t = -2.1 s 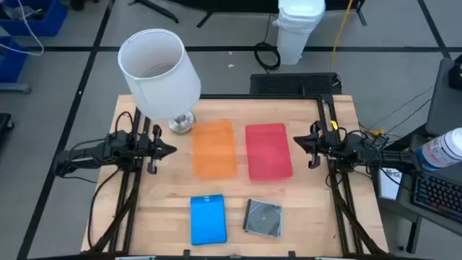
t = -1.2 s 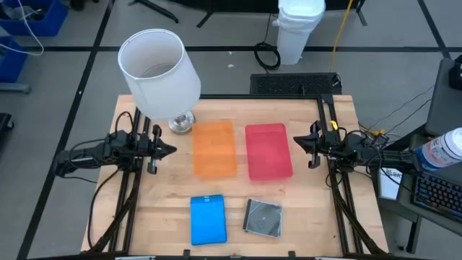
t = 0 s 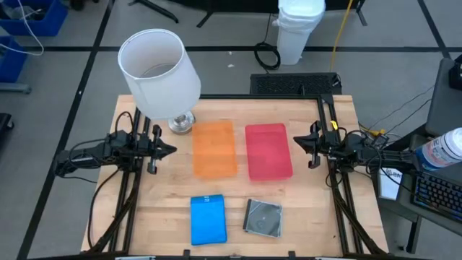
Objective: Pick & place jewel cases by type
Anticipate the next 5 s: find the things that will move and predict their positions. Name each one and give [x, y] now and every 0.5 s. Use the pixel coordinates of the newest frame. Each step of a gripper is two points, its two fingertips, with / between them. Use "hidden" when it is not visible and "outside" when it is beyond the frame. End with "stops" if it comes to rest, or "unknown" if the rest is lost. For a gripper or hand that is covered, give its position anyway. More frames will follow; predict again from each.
robot's left gripper: [178, 149]/[178, 150] [178, 149]/[178, 150] [178, 149]/[178, 150] [178, 149]/[178, 150] [178, 149]/[178, 150] [178, 149]/[178, 150] [178, 148]/[178, 149] [194, 165]/[194, 166] [220, 199]/[219, 201] [241, 229]/[240, 230] [243, 226]/[242, 227]
robot's right gripper: [292, 139]/[292, 139] [292, 139]/[292, 139] [292, 139]/[292, 139] [292, 139]/[292, 139] [292, 139]/[292, 139] [293, 139]/[293, 139] [294, 139]/[294, 139] [290, 152]/[290, 152] [288, 178]/[288, 178] [295, 200]/[295, 200] [297, 199]/[297, 199]

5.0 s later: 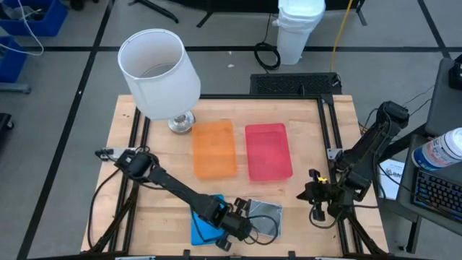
clear CD jewel case: [263, 218] [263, 218] [263, 218] [264, 219] [265, 220] [266, 220] [266, 220] [267, 221] [269, 221] stops
robot's left gripper: [243, 226]/[242, 227] [244, 211]/[244, 213] [245, 212]/[244, 213] [247, 213]/[246, 214] [249, 212]/[248, 213] [252, 213]/[252, 214] [250, 209]/[250, 210] [251, 206]/[251, 207] [251, 205]/[250, 206] [256, 202]/[255, 204] [263, 230]/[263, 231]

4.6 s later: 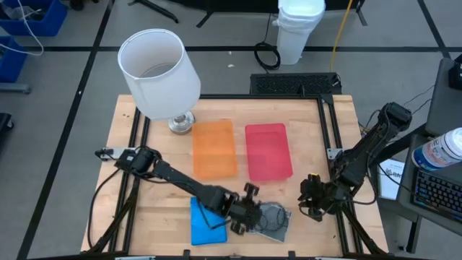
clear CD jewel case: [271, 222] [271, 222] [271, 222] [271, 223] [271, 224] [271, 225] [272, 225] [273, 213] [274, 187] [276, 160] [271, 156]
robot's left gripper: [258, 211]/[257, 212] [263, 228]/[263, 229] [263, 223]/[263, 223] [266, 222]/[266, 222] [266, 222]/[266, 222] [266, 222]/[266, 222] [267, 221]/[267, 223] [258, 226]/[256, 230] [245, 227]/[244, 231] [245, 227]/[243, 231] [246, 224]/[245, 228]
robot's right gripper: [298, 206]/[298, 201] [295, 208]/[295, 201] [294, 211]/[294, 205] [294, 212]/[295, 207] [287, 218]/[288, 214] [287, 220]/[288, 217] [287, 219]/[287, 218] [288, 216]/[287, 215] [288, 200]/[287, 198] [293, 155]/[293, 153] [278, 142]/[277, 141]

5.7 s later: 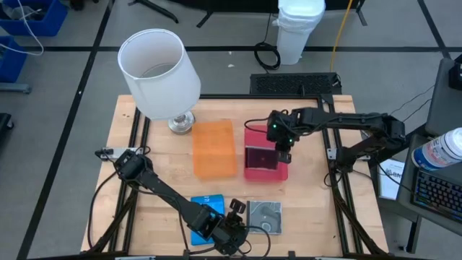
robot's left gripper: [245, 223]/[243, 227] [246, 222]/[245, 226] [247, 220]/[246, 224] [247, 220]/[245, 224] [247, 220]/[246, 224] [242, 219]/[241, 223] [242, 215]/[241, 218] [206, 205]/[205, 208] [185, 204]/[185, 205] [181, 200]/[181, 201] [183, 222]/[183, 223]
robot's right gripper: [275, 150]/[275, 149] [279, 150]/[279, 149] [280, 145]/[281, 141] [285, 141]/[286, 135] [292, 157]/[292, 157] [293, 210]/[293, 210] [296, 214]/[296, 214] [285, 216]/[285, 216] [270, 214]/[270, 214] [247, 221]/[247, 221] [236, 229]/[236, 229]

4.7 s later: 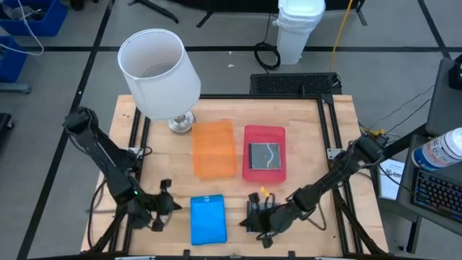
robot's left gripper: [183, 209]/[183, 209] [185, 224]/[185, 224] [189, 216]/[189, 217] [193, 211]/[193, 211] [198, 210]/[198, 210] [199, 209]/[198, 210] [198, 220]/[198, 221] [199, 228]/[199, 229] [196, 232]/[196, 232] [196, 222]/[196, 223] [196, 219]/[196, 220]
robot's right gripper: [239, 226]/[239, 226] [233, 225]/[233, 225] [231, 219]/[231, 219] [233, 222]/[233, 222] [233, 222]/[233, 222] [235, 215]/[235, 215] [239, 209]/[239, 208] [236, 207]/[239, 199] stops

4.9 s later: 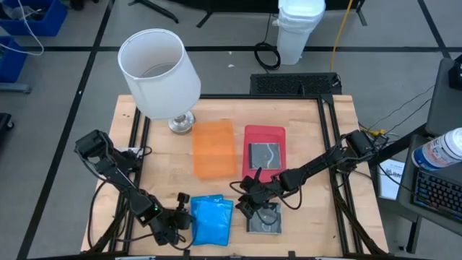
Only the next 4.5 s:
clear CD jewel case: [264, 217] [264, 217] [264, 217] [264, 217] [264, 217] [264, 217] [255, 225] stops
robot's left gripper: [196, 219]/[196, 220] [200, 214]/[200, 214] [197, 213]/[197, 213] [199, 223]/[199, 224] [201, 232]/[201, 232] [200, 232]/[200, 233] [201, 231]/[201, 232] [199, 229]/[198, 230] [196, 253]/[196, 253] [204, 259]/outside

